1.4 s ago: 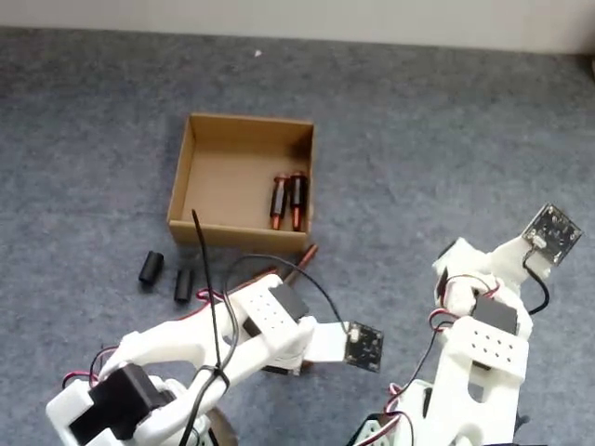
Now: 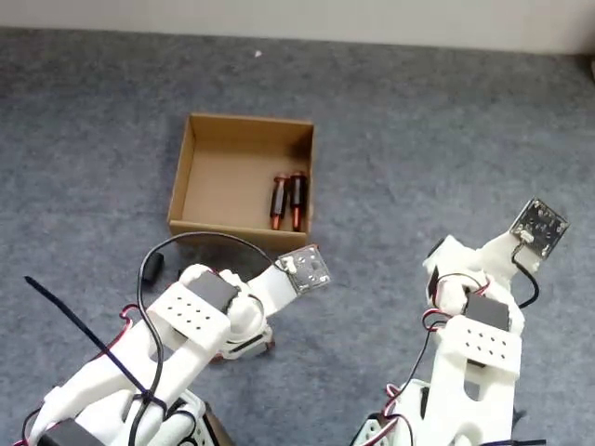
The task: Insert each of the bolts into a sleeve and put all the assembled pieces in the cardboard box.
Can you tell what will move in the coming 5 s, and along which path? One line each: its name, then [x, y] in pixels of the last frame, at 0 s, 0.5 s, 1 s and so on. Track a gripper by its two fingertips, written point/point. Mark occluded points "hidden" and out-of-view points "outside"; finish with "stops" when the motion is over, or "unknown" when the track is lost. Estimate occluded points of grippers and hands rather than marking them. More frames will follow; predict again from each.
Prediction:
copper bolt: [244, 351] hidden hidden hidden [246, 319] stops
black sleeve: hidden hidden [404, 240] [364, 252] [304, 259] [343, 243] [397, 227] [420, 221] stops
left gripper: [241, 344]/[245, 355] [241, 328]/[246, 337] [241, 311]/[247, 319] [241, 273]/[248, 279] [222, 209]/[228, 211] [227, 235]/[235, 239] [248, 270]/[260, 281] [277, 274]/[292, 288] [292, 266]/[303, 275] [298, 259]/[308, 267] [234, 235]/[252, 236]
right gripper: [440, 243]/[454, 248] [419, 240]/[436, 244] [399, 236]/[419, 240] [351, 248]/[373, 248] [291, 259]/[315, 251] [329, 241]/[353, 239] [383, 222]/[406, 227] [407, 214]/[430, 222] stops

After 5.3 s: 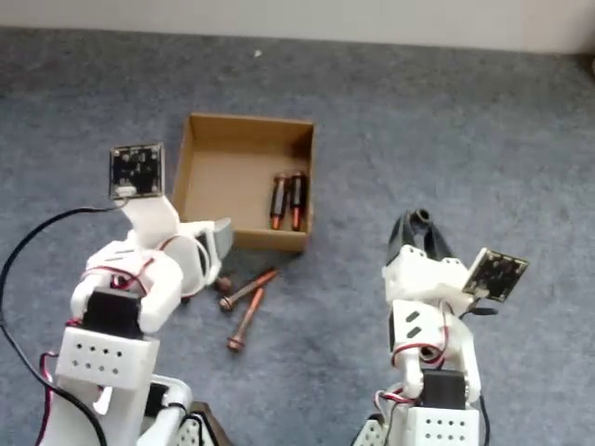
copper bolt: [205, 269] [201, 270] [199, 270] [199, 270] hidden hidden hidden [222, 184] [271, 216] [282, 231] [283, 233]
black sleeve: [420, 221] [420, 221] [420, 221] [420, 221] [420, 221] [420, 221] [359, 241] [294, 266] [280, 266] [284, 263] [289, 253]
left gripper: [201, 226]/[229, 219] [184, 250]/[205, 261] [185, 260]/[198, 280] [199, 261]/[203, 283] [204, 263]/[204, 277] [211, 250]/[213, 263] [211, 220]/[220, 226] [211, 181]/[229, 182] [262, 201]/[284, 203] [272, 215]/[295, 220] [266, 217]/[296, 224]
right gripper: [407, 214]/[430, 222] [407, 214]/[430, 222] [407, 214]/[430, 222] [407, 214]/[430, 222] [407, 214]/[430, 222] [407, 214]/[430, 222] [346, 238]/[369, 238] [280, 268]/[304, 258] [266, 269]/[286, 252] [271, 266]/[294, 253] [277, 256]/[299, 243]

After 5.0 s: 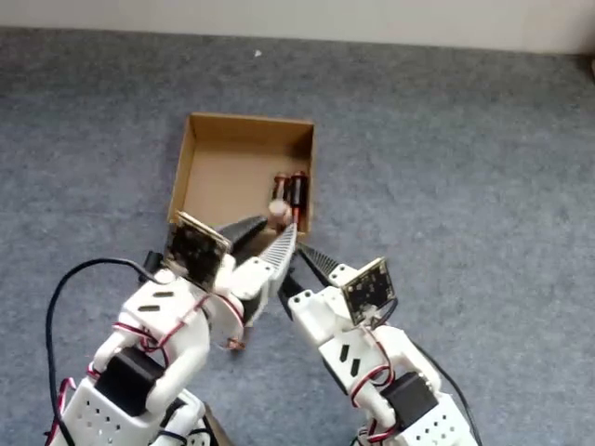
copper bolt: [283, 233] [280, 214] [277, 195] [274, 176] [259, 180] [244, 185] stops
black sleeve: [289, 253] [284, 226] [279, 199] [274, 173] [260, 175] [245, 177] stops
black sleeve: hidden hidden hidden [184, 298] hidden hidden hidden hidden hidden hidden [354, 233]
left gripper: [266, 217]/[296, 224] [213, 235]/[240, 238] [161, 252]/[185, 251] [108, 269]/[130, 265] [85, 271]/[106, 264] [61, 273]/[82, 264] [61, 273]/[82, 264] [62, 273]/[83, 264] [91, 267]/[112, 261] [159, 268]/[182, 271] [195, 278]/[218, 290]
right gripper: [277, 256]/[299, 243] [272, 228]/[295, 218] [267, 201]/[290, 193] [261, 174]/[285, 168] [218, 237]/[242, 231] [175, 301]/[198, 294] [173, 302]/[196, 296] [177, 300]/[196, 295] [202, 282]/[221, 277] [276, 249]/[297, 246] [349, 231]/[371, 233]

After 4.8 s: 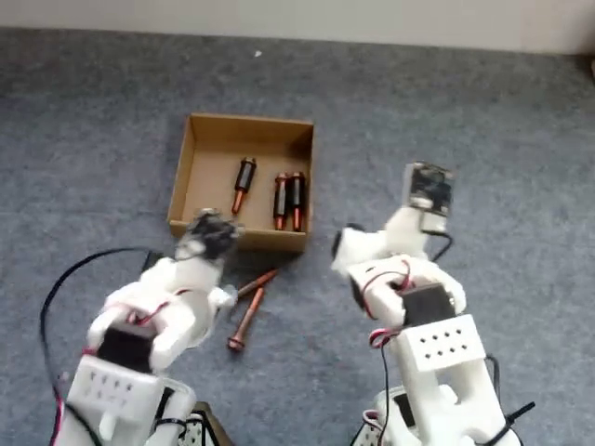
copper bolt: [249, 289] [244, 275] [239, 260] [236, 252] stops
copper bolt: [246, 319] [233, 298] [219, 277] [211, 264] [211, 264] [211, 264] [211, 264] [210, 268] [194, 278] [190, 282] [190, 282]
left gripper: [197, 283]/[221, 295] [192, 270]/[213, 282] [186, 257]/[206, 268] [184, 251]/[202, 261] [185, 255]/[205, 263] [195, 262]/[216, 259] [197, 264]/[217, 258] [193, 266]/[212, 262] [173, 274]/[191, 272] [157, 277]/[179, 271] [163, 287]/[184, 273]
right gripper: [341, 233]/[363, 234] [362, 229]/[382, 232] [383, 225]/[401, 231] [395, 222]/[412, 230] stops

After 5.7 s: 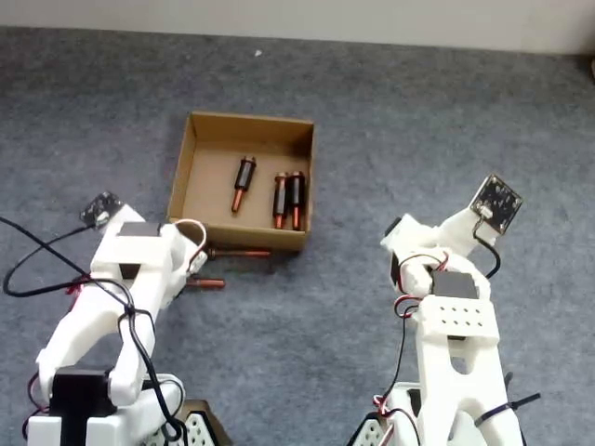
copper bolt: [190, 282] [190, 282] [188, 283] [187, 276] [200, 242] [202, 223] [226, 222] [250, 222] [252, 226] [247, 221] [246, 220]
black sleeve: hidden hidden hidden hidden hidden [366, 237] [324, 251] [283, 265] [270, 271] [267, 264] [267, 264]
left gripper: [168, 293]/[189, 275] [169, 293]/[188, 275] [171, 290]/[186, 276] [176, 277]/[186, 267] [189, 240]/[199, 231] [190, 219]/[203, 210] [213, 215]/[230, 209] [237, 210]/[258, 208] [239, 214]/[259, 212] [232, 207]/[253, 205] [231, 205]/[251, 203]
right gripper: [395, 222]/[412, 230] [395, 222]/[412, 230] [395, 222]/[412, 230] [395, 222]/[412, 229] [389, 222]/[407, 229] [353, 235]/[376, 237] [311, 251]/[334, 245] [270, 267]/[292, 253] [258, 276]/[274, 253] [254, 271]/[275, 250] [254, 269]/[274, 246]

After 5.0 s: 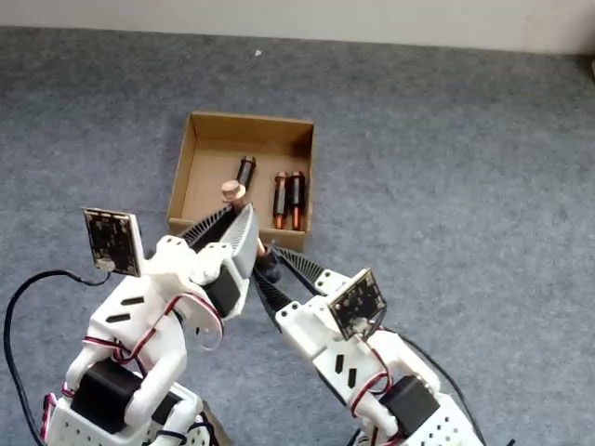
copper bolt: [246, 220] [253, 245] [260, 270] [261, 234] [262, 197] [262, 170] [262, 177] [261, 185] stops
black sleeve: [267, 264] [262, 264] [257, 265] [258, 229] [259, 192] [261, 165] [262, 171] [263, 176] stops
left gripper: [231, 205]/[251, 203] [232, 226]/[265, 230] [234, 247]/[278, 257] [182, 240]/[213, 246] [131, 233]/[148, 235] [85, 229]/[92, 228] [64, 238]/[71, 237] [42, 248]/[50, 246] [24, 257]/[32, 255] [7, 266]/[16, 263] [0, 275]/[5, 271]
right gripper: [254, 269]/[274, 246] [250, 270]/[270, 248] [246, 271]/[266, 250] [247, 233]/[268, 217] [248, 195]/[270, 184] [240, 173]/[263, 165] [198, 214]/[218, 206] [155, 256]/[173, 246] [144, 265]/[165, 258] [141, 267]/[165, 262] [140, 268]/[163, 266]

